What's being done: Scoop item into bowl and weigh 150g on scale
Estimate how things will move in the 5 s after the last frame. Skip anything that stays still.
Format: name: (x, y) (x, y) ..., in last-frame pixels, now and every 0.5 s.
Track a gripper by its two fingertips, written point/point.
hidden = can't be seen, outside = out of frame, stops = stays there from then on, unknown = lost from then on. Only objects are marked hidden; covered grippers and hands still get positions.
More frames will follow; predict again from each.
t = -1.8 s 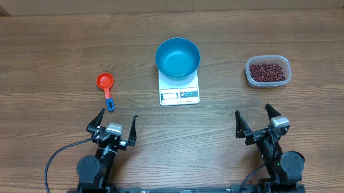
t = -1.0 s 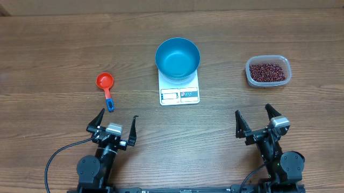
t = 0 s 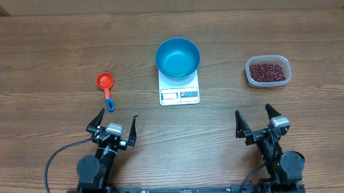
robot's left gripper: (105, 110)/(134, 117) (105, 110)/(134, 117) (105, 110)/(134, 117) (105, 110)/(134, 117) (105, 110)/(134, 117) (105, 110)/(134, 117) (105, 98)/(134, 105) (110, 76)/(138, 85) (112, 66)/(140, 73) (86, 69)/(110, 65) (88, 77)/(104, 74)

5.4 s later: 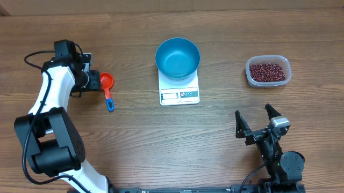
red measuring scoop with blue handle tip: (106, 89) (106, 89) (106, 89) (108, 87) (111, 84) (123, 68) (157, 67) (181, 80) (182, 77) (183, 73) (182, 70)
robot's left gripper: (87, 86)/(100, 85) (87, 77)/(101, 76) (97, 79)/(103, 79) (98, 78)/(101, 78) (100, 77)/(100, 77) (100, 53)/(100, 53) (148, 67)/(148, 67) (166, 74)/(167, 74) (169, 72)/(169, 72) (165, 70)/(166, 70) (165, 70)/(165, 70)
robot's right gripper: (238, 111)/(265, 105) (238, 111)/(265, 105) (238, 111)/(265, 105) (238, 111)/(265, 105) (238, 111)/(265, 105) (238, 111)/(265, 105) (238, 111)/(265, 105) (238, 112)/(264, 105) (226, 122)/(243, 110) (223, 112)/(234, 100) (217, 72)/(219, 76)

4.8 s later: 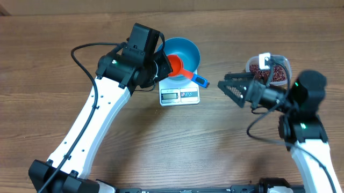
red measuring scoop with blue handle tip: (183, 70) (181, 69) (180, 74) (178, 76) (179, 76) (186, 77) (203, 81) (225, 96) (243, 108) stops
robot's left gripper: (166, 70)/(166, 70) (162, 70)/(162, 70) (159, 76)/(160, 76) (159, 77)/(159, 77) (158, 77)/(158, 77) (147, 80)/(169, 66) (142, 64)/(170, 59) (144, 65)/(173, 62) (152, 68)/(180, 65) (157, 69)/(184, 68) (186, 86)/(188, 86)
robot's right gripper: (220, 84)/(226, 78) (199, 74)/(203, 79) (181, 78)/(185, 80) (183, 77)/(186, 78) (184, 78)/(184, 78) (185, 79)/(185, 79) (212, 82)/(212, 82) (239, 107)/(239, 107) (244, 108)/(244, 108) stops

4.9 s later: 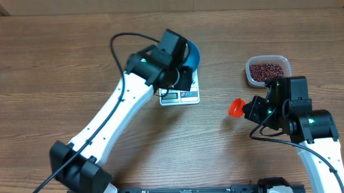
robot's left gripper: (178, 81)/(191, 82) (189, 92)/(189, 92) (185, 96)/(185, 96) (185, 91)/(185, 91) (183, 94)/(183, 94) (181, 92)/(181, 92) (183, 93)/(183, 93) (183, 93)/(183, 93) (182, 95)/(182, 95) (182, 88)/(182, 88) (154, 85)/(154, 85)

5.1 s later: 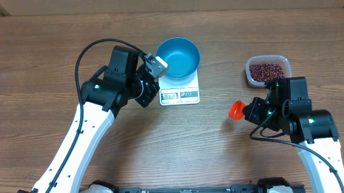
robot's left gripper: (155, 85)/(155, 85) (147, 76)/(166, 96) (147, 76)/(166, 96) (147, 75)/(167, 94) (147, 75)/(168, 94) (147, 75)/(168, 94) (147, 76)/(167, 95) (126, 75)/(145, 98) (133, 87)/(150, 107) (135, 90)/(154, 109) (134, 90)/(154, 108)

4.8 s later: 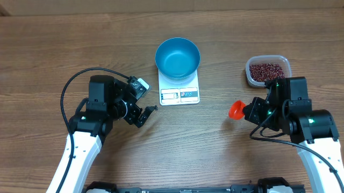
red measuring scoop with blue handle tip: (245, 111) (245, 111) (245, 112) (269, 87) (287, 65) (285, 67) (280, 71) (275, 72) (271, 73) (275, 73) (278, 72)
robot's right gripper: (246, 111)/(246, 111) (246, 111)/(246, 111) (246, 112)/(246, 112) (269, 90)/(269, 90) (289, 65)/(289, 65) (285, 69)/(285, 69) (280, 68)/(280, 68) (268, 73)/(269, 73) (264, 77)/(264, 77) (271, 75)/(271, 75) (280, 76)/(280, 76)

